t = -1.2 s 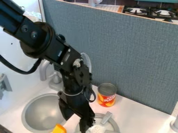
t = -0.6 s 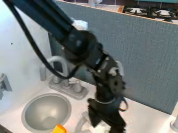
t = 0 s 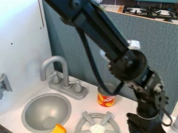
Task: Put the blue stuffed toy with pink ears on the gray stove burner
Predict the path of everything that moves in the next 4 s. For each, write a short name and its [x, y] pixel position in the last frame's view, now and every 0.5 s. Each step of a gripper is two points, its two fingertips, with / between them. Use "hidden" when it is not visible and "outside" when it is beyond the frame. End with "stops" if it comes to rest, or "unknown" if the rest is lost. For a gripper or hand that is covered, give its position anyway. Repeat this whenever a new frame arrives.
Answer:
blue stuffed toy with pink ears: hidden hidden hidden hidden hidden [101, 127] [94, 127] [98, 127] [99, 127]
black robot gripper: outside outside outside outside outside [96, 119]/[106, 126] [90, 121]/[99, 128] [90, 118]/[107, 125] [83, 110]/[102, 119]

